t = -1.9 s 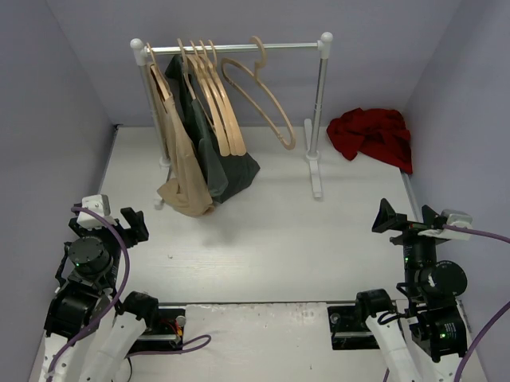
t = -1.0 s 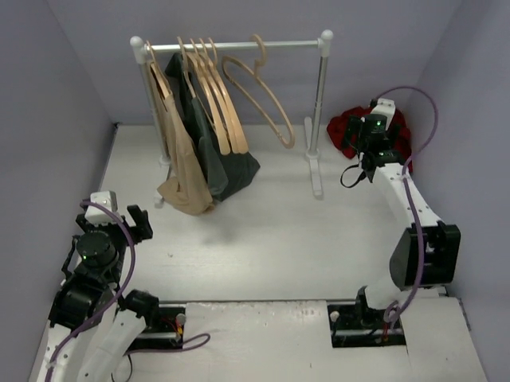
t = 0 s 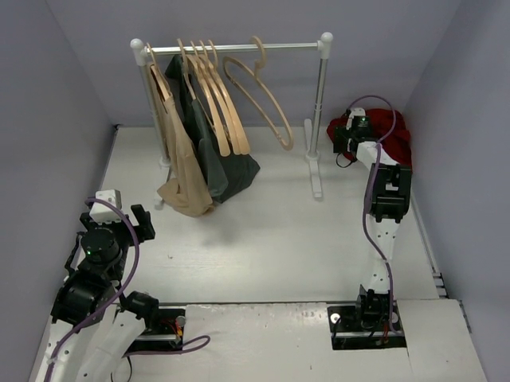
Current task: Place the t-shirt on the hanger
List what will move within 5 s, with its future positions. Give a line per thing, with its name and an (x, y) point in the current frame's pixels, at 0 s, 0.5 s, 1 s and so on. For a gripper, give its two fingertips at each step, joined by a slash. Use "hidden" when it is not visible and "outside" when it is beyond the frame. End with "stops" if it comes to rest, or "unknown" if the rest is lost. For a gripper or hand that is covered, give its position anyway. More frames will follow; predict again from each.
red t-shirt: (373, 137) (375, 128) (357, 145) (303, 189) (265, 197) (259, 226) (267, 247) (268, 246) (268, 245) (268, 243) (269, 240)
beige hanger: (226, 99) (226, 99) (226, 99) (226, 99) (222, 100) (216, 101) (213, 101) (218, 101) stops
robot's left gripper: (121, 215)/(148, 212) (121, 215)/(147, 212) (118, 217)/(144, 213) (109, 211)/(137, 210) (106, 203)/(135, 203) (138, 209)/(163, 213) (175, 218)/(195, 220) (208, 235)/(228, 242) (220, 255)/(239, 264) stops
robot's right gripper: (339, 147)/(358, 146) (349, 147)/(349, 147) (399, 71)/(399, 71) (317, 142)/(318, 141) (267, 117)/(267, 117) (296, 189)/(296, 189) (334, 205)/(352, 212) (296, 224)/(307, 221) (276, 264)/(289, 257) (278, 267)/(291, 262) (287, 260)/(287, 260)

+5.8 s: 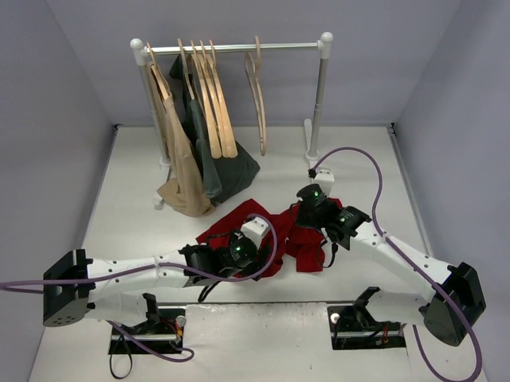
red t-shirt: (269, 237) (269, 237) (268, 236) (268, 236) (268, 236) (269, 236) (272, 232) (273, 212) (265, 214) (263, 224) (262, 234)
robot's left gripper: (251, 256)/(265, 264) (277, 261)/(284, 265) (276, 262)/(287, 267) (277, 262)/(286, 266) (280, 260)/(287, 264) (284, 262)/(284, 262) (259, 230)/(259, 230) (217, 147)/(217, 147) (219, 186)/(219, 186) (227, 217)/(227, 217) (230, 206)/(239, 210)
robot's right gripper: (301, 213)/(301, 213) (303, 212)/(303, 212) (304, 211)/(304, 211) (304, 211)/(304, 211) (305, 210)/(305, 210) (305, 210)/(305, 210) (306, 196)/(306, 196) (309, 120)/(309, 120) (300, 163)/(300, 163) (301, 211)/(301, 211) (295, 201)/(306, 200)

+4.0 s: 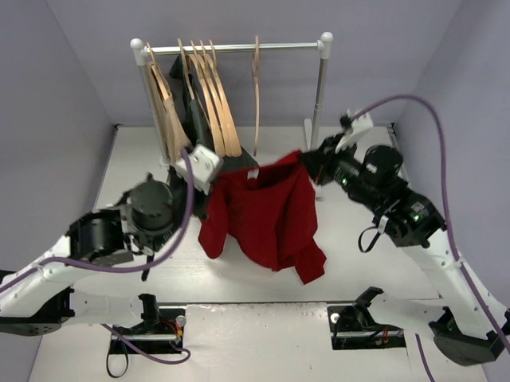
red t-shirt: (265, 213) (263, 223) (262, 233) (261, 241) stops
beige hanger: (222, 100) (223, 100) (223, 100) (223, 100) (223, 100) (224, 100) (223, 100) (224, 100) (228, 99) (229, 99) (236, 98)
robot's left gripper: (217, 178)/(217, 178) (228, 220)/(228, 220) (231, 207)/(238, 210) (180, 183)/(202, 186) (152, 195)/(175, 195) (145, 199)/(167, 198) stops
robot's right gripper: (300, 154)/(300, 154) (301, 211)/(301, 211) (295, 203)/(306, 202) (286, 151)/(300, 147) (219, 117)/(233, 109) (219, 102)/(226, 99) (223, 97)/(230, 95) (222, 101)/(230, 98) (226, 100)/(228, 99) (228, 100)/(230, 99) (235, 98)/(238, 97)

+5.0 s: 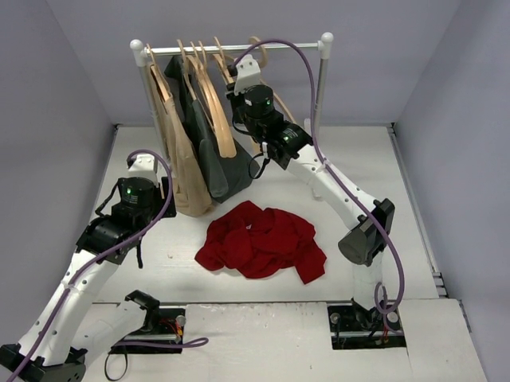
beige hanger: (236, 98) (240, 101) (244, 104) (250, 112) (269, 150) (286, 189) (294, 201) (301, 210) (296, 213) (292, 217) (292, 216)
white clothes rack: (235, 115) (233, 119) (231, 123) stops
robot's left gripper: (148, 200)/(169, 199) (149, 200)/(171, 199) (151, 200)/(172, 199) (151, 200)/(172, 199) (153, 200)/(174, 200) (184, 214)/(198, 214) (230, 239)/(246, 242) (232, 242)/(245, 244) (214, 237)/(214, 237) (197, 263)/(200, 263) (199, 245)/(211, 244)
robot's right gripper: (234, 98)/(237, 97) (246, 108)/(248, 107) (248, 108)/(251, 107) (246, 103)/(248, 102) (265, 134)/(267, 132) (294, 193)/(296, 192) (303, 214)/(305, 213) (308, 215)/(310, 214) (305, 217)/(307, 216) (300, 222)/(302, 220) (301, 221)/(303, 220)

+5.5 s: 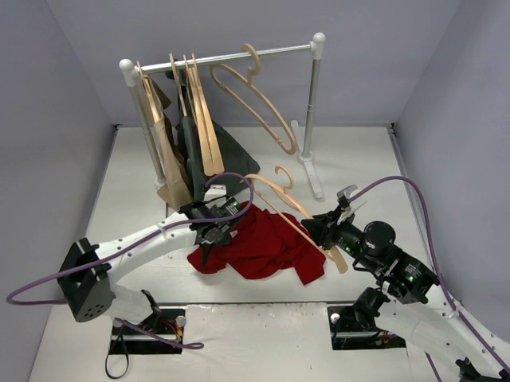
red t-shirt: (258, 242) (258, 242) (258, 242) (258, 242) (256, 241) (252, 240) (252, 239) (249, 235) (236, 220) (228, 224) (228, 225)
beige hanger: (293, 216) (295, 214) (296, 215) (296, 216) (290, 220) (279, 229) (272, 233) (262, 228) (247, 200) (238, 204) (229, 203)
robot's left gripper: (209, 237)/(219, 237) (211, 234)/(219, 234) (211, 235)/(217, 236) (212, 237)/(212, 237) (207, 224)/(207, 224) (192, 209)/(192, 209) (196, 205)/(196, 205) (204, 203)/(204, 203) (201, 157)/(201, 157) (206, 174)/(206, 174) (219, 181)/(219, 181)
robot's right gripper: (302, 221)/(304, 219) (306, 221)/(308, 219) (307, 221)/(309, 220) (307, 222)/(308, 220) (301, 228)/(303, 226) (296, 237)/(297, 235) (292, 241)/(293, 239) (282, 238)/(283, 236) (276, 203)/(277, 200) (265, 210)/(266, 208) (257, 207)/(257, 205)

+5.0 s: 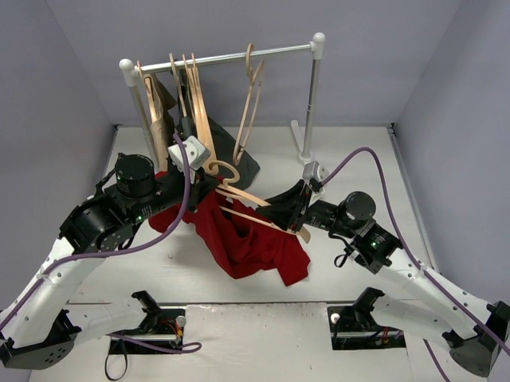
red t-shirt: (228, 225) (228, 222) (228, 223) (226, 227) (224, 230) (221, 236) (220, 238) (225, 239) stops
beige hanger: (229, 203) (230, 197) (230, 199) (227, 204) (226, 207) (222, 213) (221, 212) (222, 203) (226, 200) (225, 196) (225, 196)
robot's left gripper: (219, 181)/(219, 181) (218, 178)/(224, 185) (184, 168)/(200, 185) (197, 174)/(205, 194) (203, 187)/(207, 206) (208, 209)/(208, 210) (207, 209)/(207, 211) (212, 203)/(213, 204) stops
robot's right gripper: (257, 207)/(257, 205) (257, 201)/(257, 198) (257, 201)/(258, 199) (254, 208)/(254, 206) (254, 211)/(254, 209) (255, 215)/(255, 212) (254, 213)/(260, 192) (285, 186)/(297, 177) (256, 220)/(267, 214) (244, 217)/(255, 214) (238, 223)/(244, 221)

